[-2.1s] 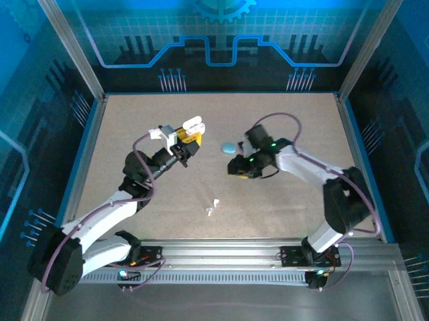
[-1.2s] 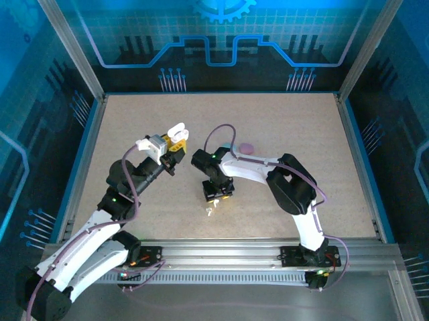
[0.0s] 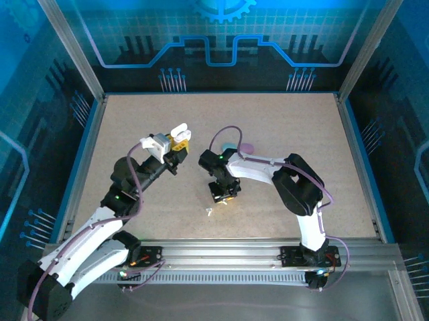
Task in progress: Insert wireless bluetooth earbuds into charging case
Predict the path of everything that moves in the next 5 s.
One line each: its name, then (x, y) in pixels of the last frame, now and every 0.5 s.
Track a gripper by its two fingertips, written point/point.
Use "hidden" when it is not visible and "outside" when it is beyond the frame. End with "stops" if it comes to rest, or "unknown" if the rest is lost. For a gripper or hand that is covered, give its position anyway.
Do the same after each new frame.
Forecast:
white earbud: (224, 201) (224, 200) (225, 198) (236, 192) (239, 190) (240, 189) (239, 189) (236, 187) (236, 187) (239, 191) (243, 195)
robot's right gripper: (220, 198)/(227, 197) (221, 198)/(226, 197) (222, 195)/(226, 195) (234, 188)/(238, 189) (245, 187)/(249, 189) (238, 178)/(247, 180) (237, 182)/(245, 184) (231, 182)/(238, 182) (233, 185)/(240, 184) (238, 189)/(247, 189) (243, 192)/(254, 191)

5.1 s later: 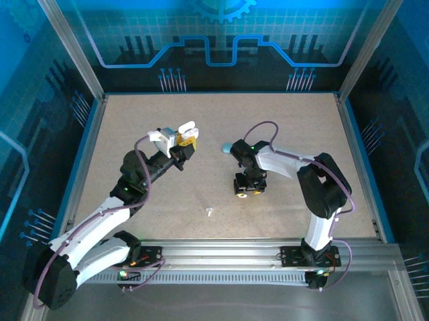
white charging case: (189, 131) (189, 132) (190, 132) (190, 132) (190, 132) (190, 132) (190, 132) (190, 132) (191, 133) (194, 134) (203, 136)
white earbud: (243, 195) (243, 196) (245, 197) (248, 197) (247, 195) (247, 195) (247, 195) (247, 195) (247, 194) (246, 184) (245, 172)
robot's left gripper: (187, 132)/(193, 136) (188, 132)/(193, 136) (188, 132)/(194, 136) (188, 132)/(194, 136) (189, 133)/(195, 137) (189, 133)/(195, 137) (189, 133)/(195, 137) (190, 133)/(195, 137) (190, 133)/(195, 137) (192, 135)/(198, 139) (203, 136)/(208, 140)
robot's right gripper: (241, 191)/(254, 191) (239, 192)/(252, 193) (244, 196)/(256, 196) (249, 197)/(260, 196) (241, 187)/(253, 187) (241, 189)/(251, 187) (242, 191)/(251, 188) (243, 191)/(250, 189) (243, 191)/(249, 190) (243, 182)/(248, 181) (239, 133)/(245, 132)

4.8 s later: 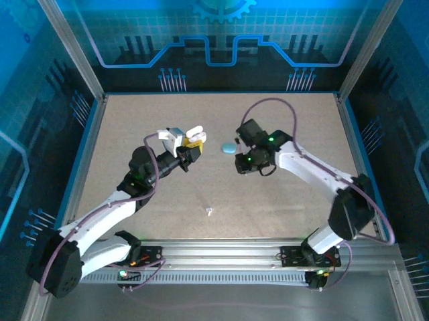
white charging case: (196, 135) (210, 136) (211, 136) (211, 136) (213, 135) (213, 134) (211, 132) stops
white earbud: (245, 172) hidden hidden hidden hidden hidden (215, 132) stops
robot's left gripper: (196, 136)/(201, 140) (210, 137)/(215, 141) (213, 137)/(217, 141) (213, 136)/(217, 140) (213, 136)/(217, 140) (212, 134)/(215, 137) (211, 132)/(214, 135) stops
robot's right gripper: (241, 165)/(247, 164) (232, 118)/(238, 116) (218, 123)/(224, 120) (216, 126)/(221, 123) (214, 130)/(219, 127) (216, 128)/(221, 125) (215, 127)/(222, 124) (215, 126)/(224, 123) (222, 122)/(232, 119) (224, 123)/(230, 122) (218, 121)/(224, 119)

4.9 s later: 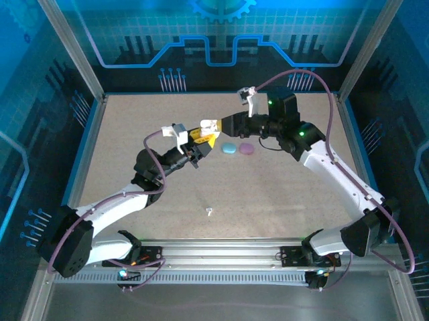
robot's right gripper: (219, 120)/(225, 119) (221, 123)/(228, 122) (225, 128)/(232, 126) (219, 134)/(224, 131) (216, 138)/(221, 134) (217, 135)/(223, 131) (230, 129)/(235, 126) (224, 123)/(227, 120) (221, 124)/(223, 121) (220, 127)/(221, 125) (221, 127)/(221, 126)

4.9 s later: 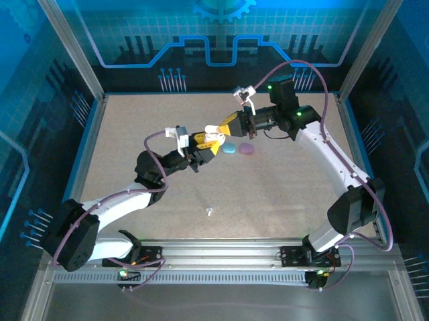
white charging case: (214, 135) (216, 135) (217, 135) (212, 133) (208, 132) (201, 130) (176, 128) (171, 132) (174, 132) stops
white earbud: (220, 137) (221, 136) (222, 136) (217, 135) (213, 133) (206, 131) (182, 129) (177, 133) (180, 133) stops
robot's left gripper: (216, 134)/(218, 139) (217, 134)/(220, 139) (218, 135)/(221, 140) (219, 137)/(221, 142) (217, 136)/(220, 140) (200, 129)/(203, 132) (177, 128)/(182, 132) (173, 132)/(178, 136) (175, 132)/(180, 136) (178, 132)/(183, 136) (179, 132)/(183, 136)
robot's right gripper: (221, 127)/(221, 126) (222, 126)/(222, 126) (222, 127)/(222, 125) (221, 129)/(221, 127) (220, 123)/(223, 119) (251, 127)/(258, 128) (211, 195)/(220, 195) (208, 205)/(216, 204) (211, 209)/(218, 207) (221, 205)/(225, 206) (210, 196)/(218, 194)

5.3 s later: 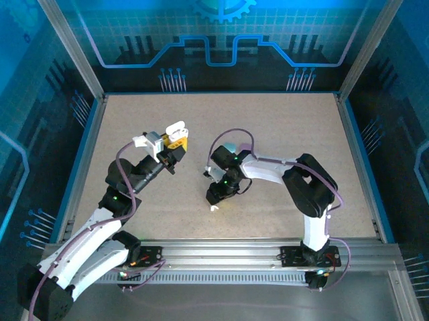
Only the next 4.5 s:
white charging case: (178, 132) (178, 132) (179, 132) (179, 132) (179, 132) (180, 131) (185, 131) (187, 131) (188, 130) (203, 134)
white earbud: (183, 132) (184, 132) (184, 132) (184, 132) (184, 132) (186, 132) (190, 132) (193, 131) (193, 131) (208, 135)
white earbud: (214, 208) (215, 210) (235, 197) (247, 189) (241, 194) (244, 193) (244, 193) (244, 192) (244, 192) hidden
robot's left gripper: (179, 132)/(183, 136) (179, 132)/(184, 136) (179, 132)/(184, 136) (180, 132)/(185, 136) (180, 132)/(185, 135) (182, 132)/(186, 135) (188, 132)/(192, 136) (189, 132)/(193, 135) (189, 132)/(193, 135) (198, 133)/(202, 136)
robot's right gripper: (210, 201)/(218, 198) (209, 209)/(214, 206) (219, 202)/(221, 201) (252, 182)/(256, 181) (244, 190)/(250, 187) (239, 188)/(249, 184) (240, 189)/(249, 189) (239, 187)/(247, 187) (241, 188)/(247, 188) (243, 168)/(248, 168)

